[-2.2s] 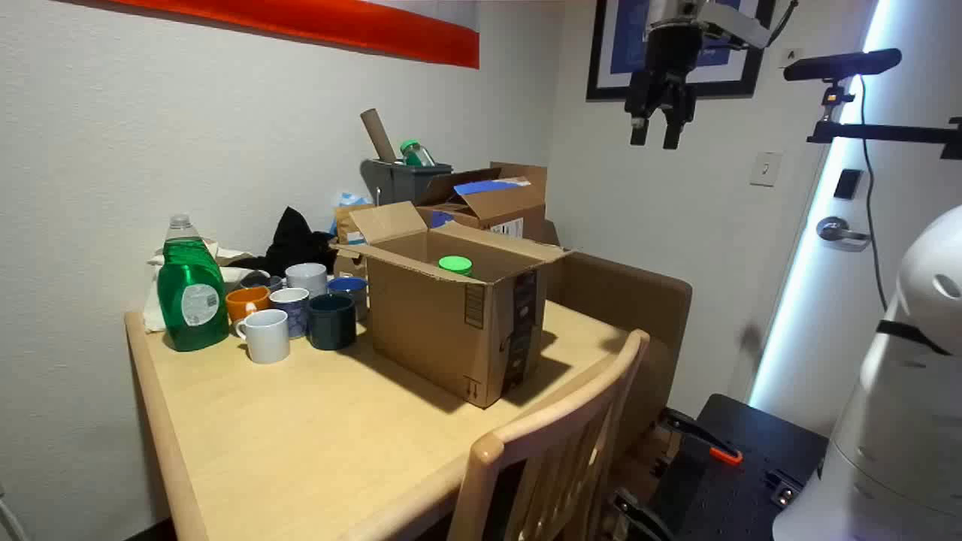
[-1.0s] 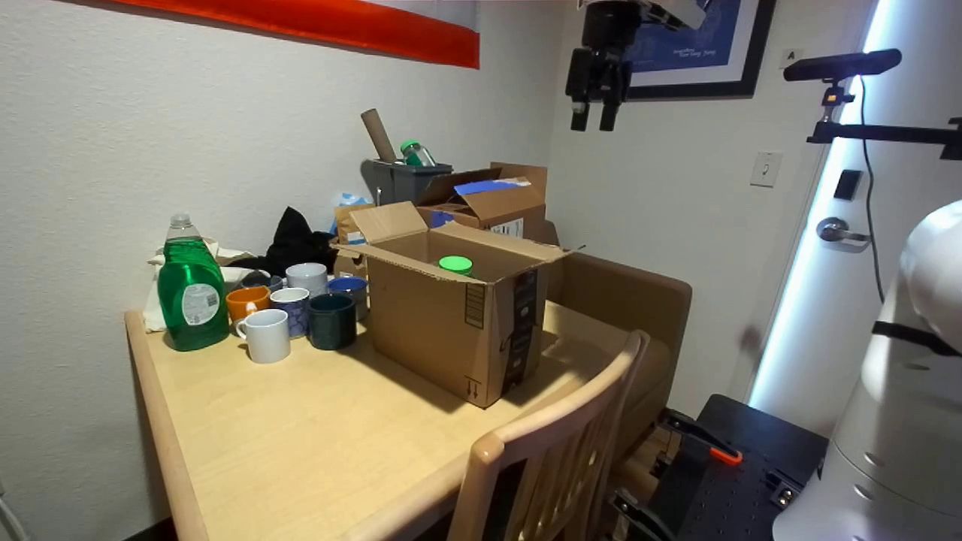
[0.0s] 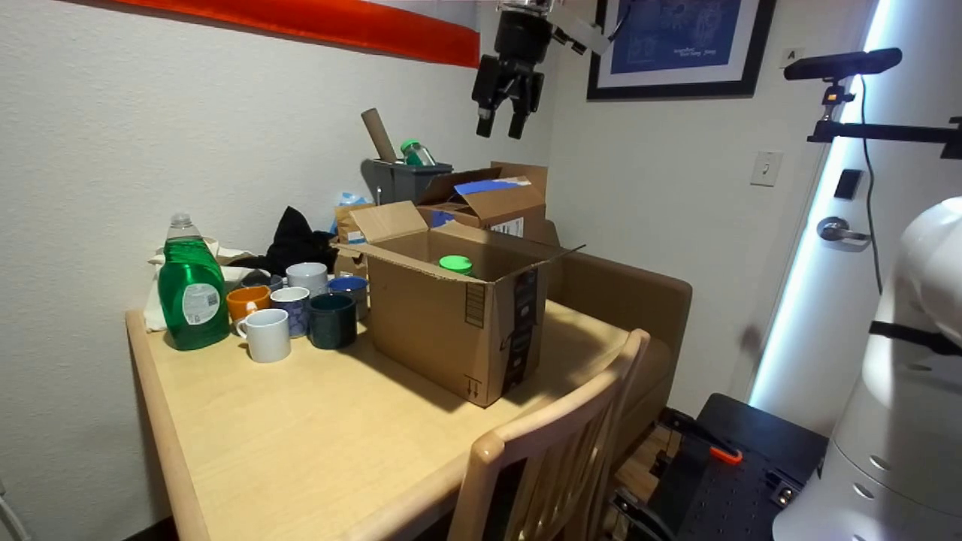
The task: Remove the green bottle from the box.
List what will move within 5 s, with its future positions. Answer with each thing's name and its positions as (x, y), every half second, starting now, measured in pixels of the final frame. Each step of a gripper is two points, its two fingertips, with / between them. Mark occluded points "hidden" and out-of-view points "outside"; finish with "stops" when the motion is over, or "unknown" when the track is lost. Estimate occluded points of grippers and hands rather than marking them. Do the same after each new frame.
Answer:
gripper: (512, 137)/(484, 136) (497, 151)/(469, 150) (464, 195)/(433, 197) (469, 210)/(431, 211) (482, 231)/(442, 234) (477, 253)/(436, 257) (476, 258)/(434, 262) (479, 266)/(438, 270) (465, 262)/(432, 265) (467, 266)/(431, 270) (462, 267)/(426, 272)

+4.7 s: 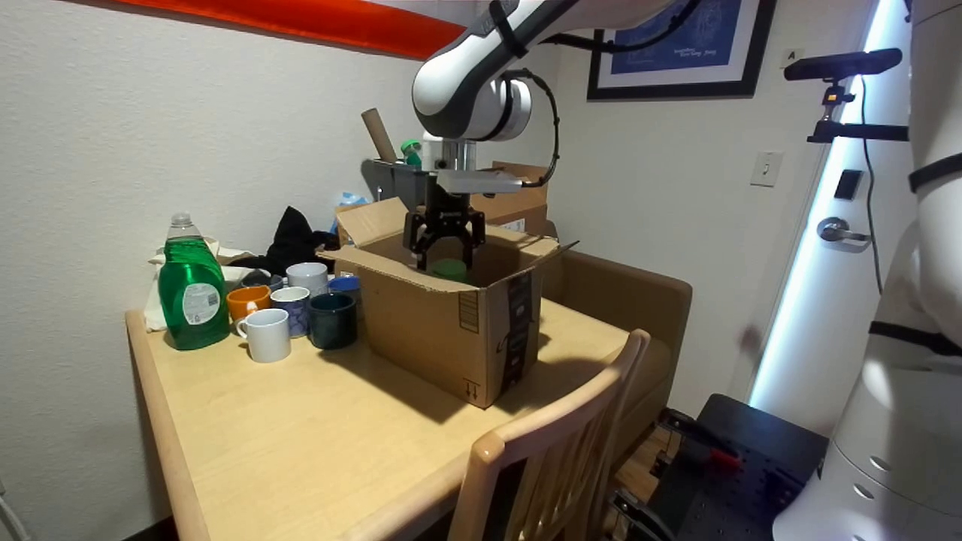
green bottle with light green cap: (448, 314) (448, 314) (449, 314) (452, 315) (457, 311) (513, 252) (486, 205) (451, 176) (426, 171) (409, 168) (399, 168)
gripper: (465, 268)/(424, 273) (462, 266)/(435, 271) (472, 270)/(437, 276) (474, 280)/(444, 287) (481, 276)/(454, 283) (529, 212)/(506, 218) (515, 149)/(494, 153) (473, 122)/(451, 124) (437, 103)/(420, 108) (435, 107)/(418, 112) (426, 109)/(409, 114)

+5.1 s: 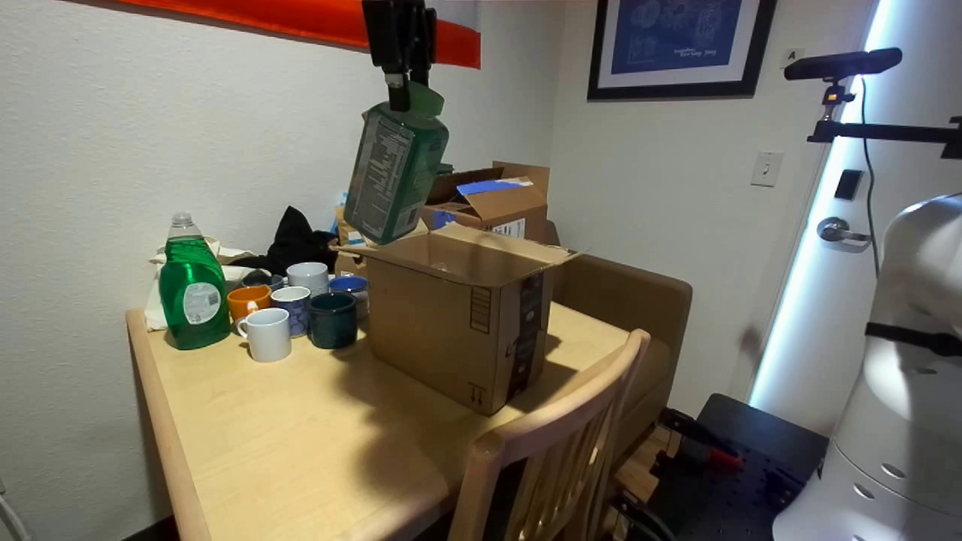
green bottle with light green cap: (397, 168) (354, 171) (337, 213) (320, 241) (309, 261) (299, 290) (308, 321) (320, 353) (335, 373) (344, 388) (346, 392)
gripper: (416, 103)/(399, 109) (372, 99)/(353, 106) (347, 143)/(331, 152) (327, 176)/(312, 185) (311, 198)/(298, 214) (303, 231)/(289, 248) (312, 262)/(298, 280) (323, 297)/(307, 314) (339, 310)/(322, 328) (347, 326)/(329, 346) (349, 331)/(332, 351)

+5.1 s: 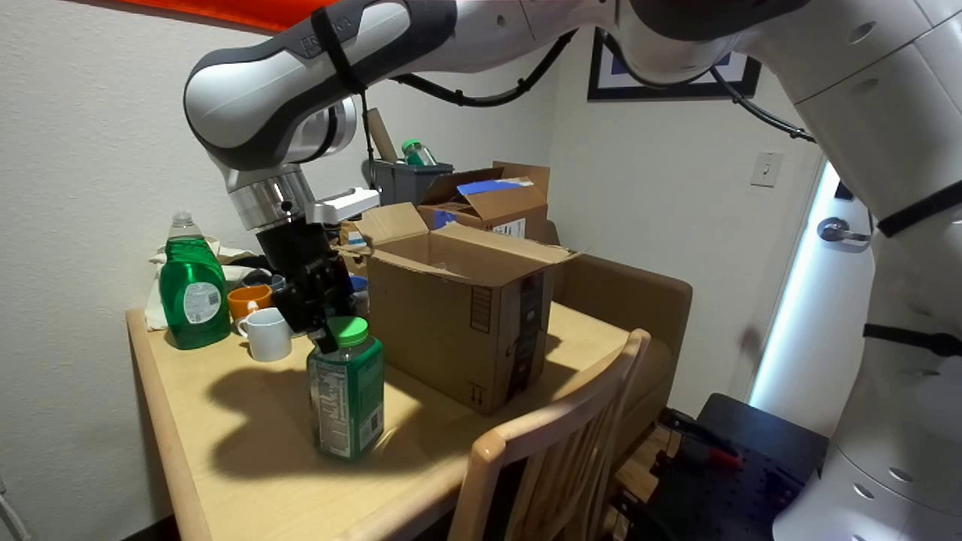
gripper: (349, 331)/(332, 351) (350, 329)/(331, 351) (352, 316)/(325, 345) (345, 269)/(317, 293) (349, 213)/(319, 231) (388, 182)/(363, 197) (421, 178)/(399, 194) (415, 179)/(389, 192) (421, 184)/(388, 188) (449, 201)/(410, 207) (483, 224)/(443, 232)

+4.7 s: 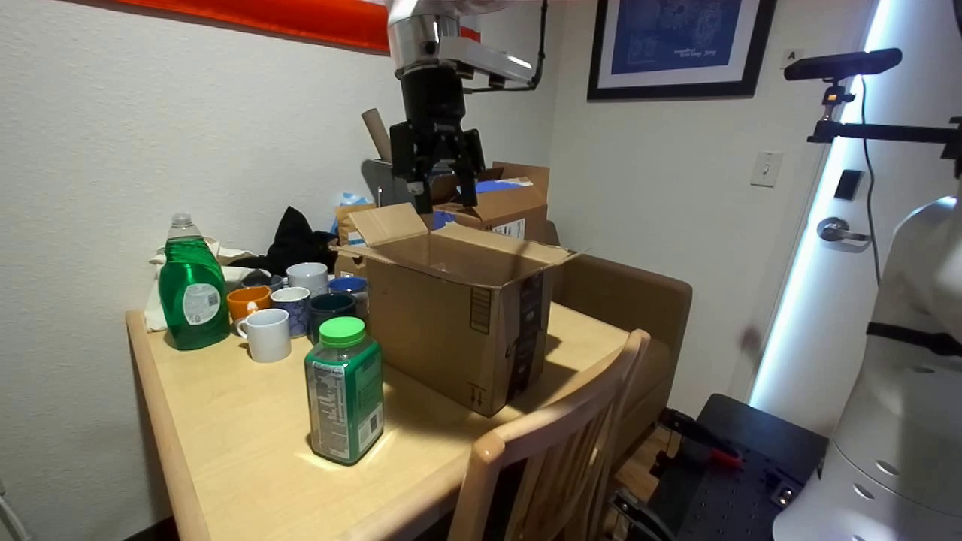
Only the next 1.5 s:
gripper: (466, 207)/(426, 213) (496, 240)/(457, 250) stops

